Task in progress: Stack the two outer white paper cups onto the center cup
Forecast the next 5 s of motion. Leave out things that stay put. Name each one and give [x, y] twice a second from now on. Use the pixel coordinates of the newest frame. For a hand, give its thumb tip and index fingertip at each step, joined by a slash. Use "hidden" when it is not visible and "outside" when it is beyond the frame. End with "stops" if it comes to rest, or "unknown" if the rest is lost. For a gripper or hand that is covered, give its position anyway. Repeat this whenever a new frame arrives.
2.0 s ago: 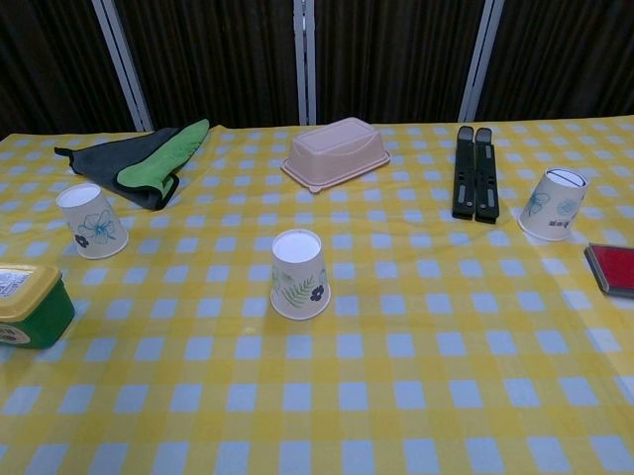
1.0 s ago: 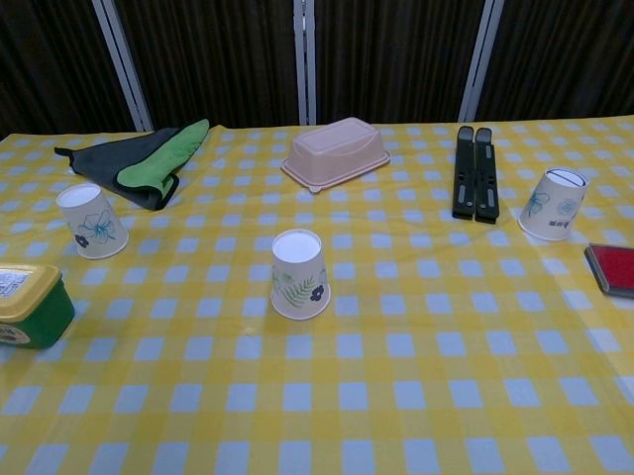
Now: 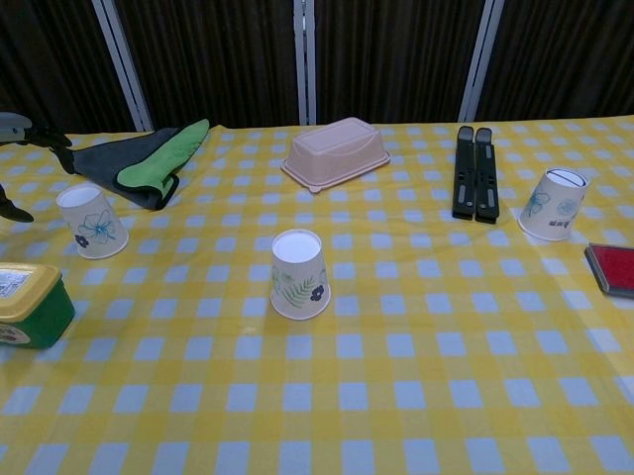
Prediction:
white paper cup with flower print: [93, 222] [96, 219] [103, 206] [176, 142] [256, 177] [282, 219] [297, 250] [300, 261] stops
left robot hand: [32, 219]/[72, 172] [71, 212]/[98, 181] [78, 199]/[104, 168] [141, 134]/[171, 92] [223, 168]/[260, 124] [254, 211]/[290, 170] [268, 232]/[310, 185] [211, 218]/[266, 116] [19, 196]/[57, 64] outside outside

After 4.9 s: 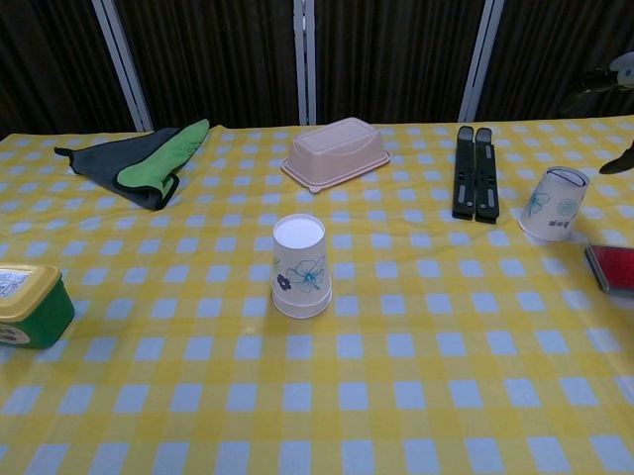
white paper cup with black line on its base: [553, 205] [553, 205] [553, 205] [535, 191] [464, 152] [341, 125] [308, 167] [321, 193] [319, 203] [305, 213] [299, 253]
right robot hand: [600, 171]/[562, 110] [596, 189]/[561, 142] [585, 200]/[558, 163] [558, 189]/[539, 154] [491, 152]/[468, 107] [376, 124]/[342, 61] [338, 169]/[309, 108] [350, 195]/[322, 141] [347, 205]/[320, 151] [336, 207]/[304, 153] [364, 216]/[319, 147]

